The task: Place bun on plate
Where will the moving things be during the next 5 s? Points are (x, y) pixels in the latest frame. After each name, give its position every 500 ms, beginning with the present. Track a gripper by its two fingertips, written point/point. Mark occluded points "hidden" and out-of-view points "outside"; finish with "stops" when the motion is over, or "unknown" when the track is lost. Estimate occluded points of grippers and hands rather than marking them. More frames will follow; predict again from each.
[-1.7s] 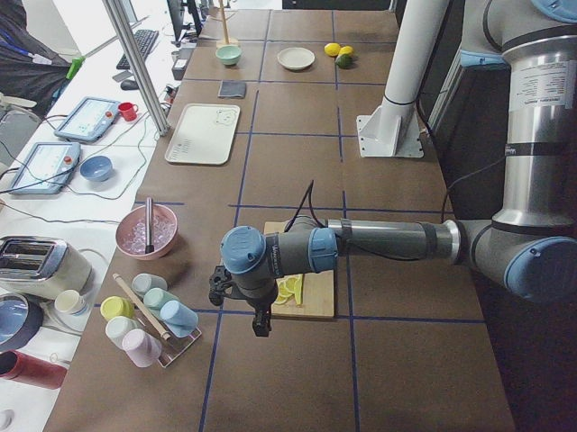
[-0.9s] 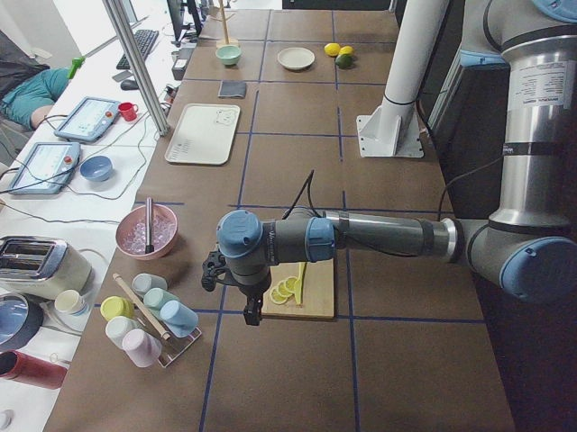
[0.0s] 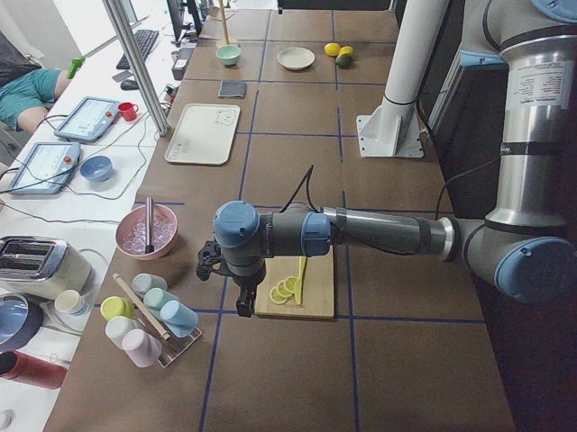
cream round plate: (296, 58) (296, 58) (296, 58) (296, 58) (296, 58) (295, 57) (294, 55) (287, 73) (278, 97) (271, 118) (275, 126)
robot's right gripper: (281, 17)/(279, 11) (285, 33)/(285, 28) (291, 45)/(292, 39) (295, 51)/(295, 45) (297, 54)/(297, 49) (298, 54)/(298, 52) (296, 49)/(296, 49) (280, 45)/(280, 45) (270, 81)/(270, 80) (277, 112)/(277, 112) (285, 121)/(285, 121)

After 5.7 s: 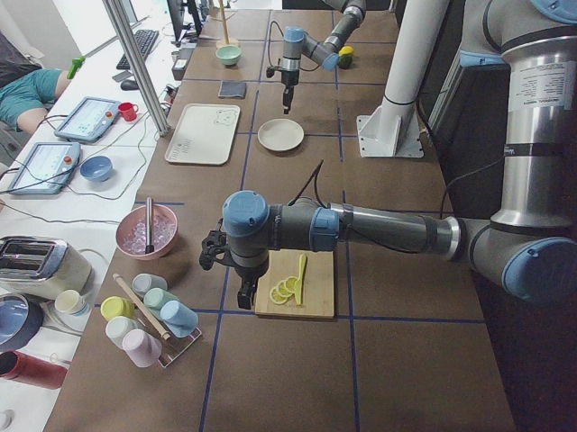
small white bun: hidden hidden (303, 228) (303, 228) (303, 228) (303, 228) (302, 227) (302, 227) (299, 219) (294, 198) (292, 169)
robot's left gripper: (250, 303)/(259, 271) (255, 284)/(260, 253) (273, 251)/(273, 225) (291, 235)/(289, 213) (303, 232)/(300, 212) (309, 234)/(306, 214) (309, 237)/(306, 218) (308, 236)/(306, 224) (307, 229)/(307, 225) (304, 209)/(303, 205) (293, 160)/(292, 157)
robot's right gripper: (285, 115)/(287, 112) (274, 86)/(279, 81) (270, 67)/(273, 61) (271, 53)/(272, 46) (273, 43)/(272, 36) (275, 36)/(274, 29) (279, 28)/(277, 21) (281, 23)/(279, 16) (282, 19)/(279, 12) (286, 13)/(284, 5) (294, 9)/(291, 2)

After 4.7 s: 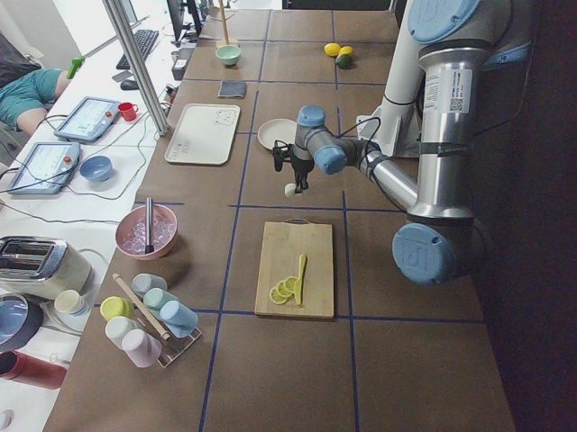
small white bun: (292, 190) (292, 158) (290, 134) (286, 132) stops
robot's left gripper: (298, 192)/(297, 188) (293, 149)/(292, 146) (295, 133)/(294, 131) (290, 132)/(289, 130) (288, 133)/(287, 131) (288, 137)/(286, 129) (284, 135)/(282, 121) (271, 144)/(272, 130) (252, 180)/(259, 163) (240, 237)/(251, 213) (243, 303)/(253, 272)

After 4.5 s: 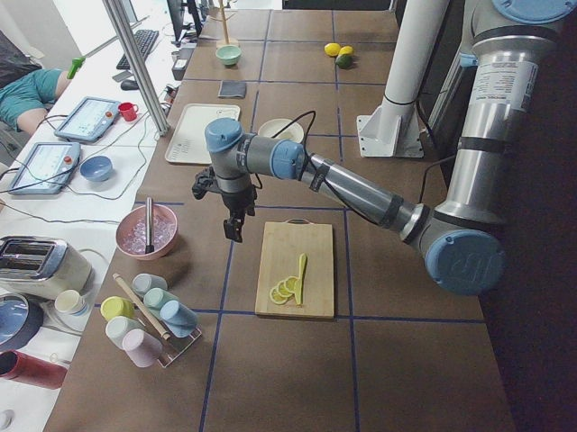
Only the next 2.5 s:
robot's left gripper: (239, 242)/(251, 218) (244, 307)/(254, 275) (250, 329)/(258, 296) stops

